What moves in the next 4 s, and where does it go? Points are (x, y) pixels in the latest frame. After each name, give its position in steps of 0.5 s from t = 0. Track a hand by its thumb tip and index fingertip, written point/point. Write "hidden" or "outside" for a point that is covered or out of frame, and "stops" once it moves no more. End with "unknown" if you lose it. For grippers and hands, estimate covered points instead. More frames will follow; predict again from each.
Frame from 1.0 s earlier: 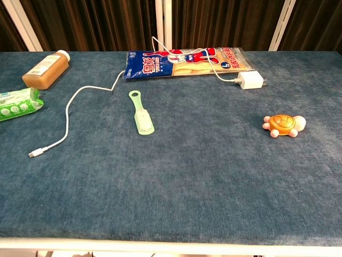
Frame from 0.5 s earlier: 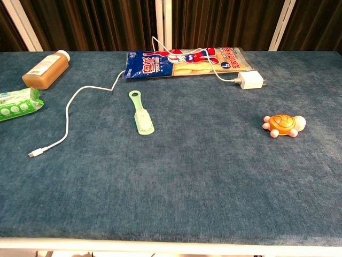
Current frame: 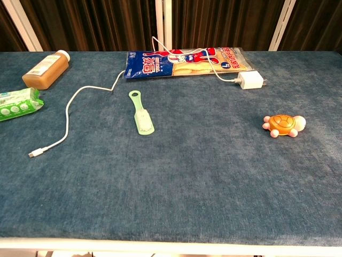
orange toy turtle: (284, 125) (284, 125) (283, 125) (281, 126) (278, 127) (279, 128) (278, 128) (276, 126) (281, 126)
robot hand: outside (306, 128)/(290, 102) (294, 131)/(280, 112) (286, 131)/(276, 118) (282, 130)/(270, 116) (285, 132)/(265, 108) (280, 133)/(270, 120) (280, 128)/(268, 105) (296, 119)/(270, 52)

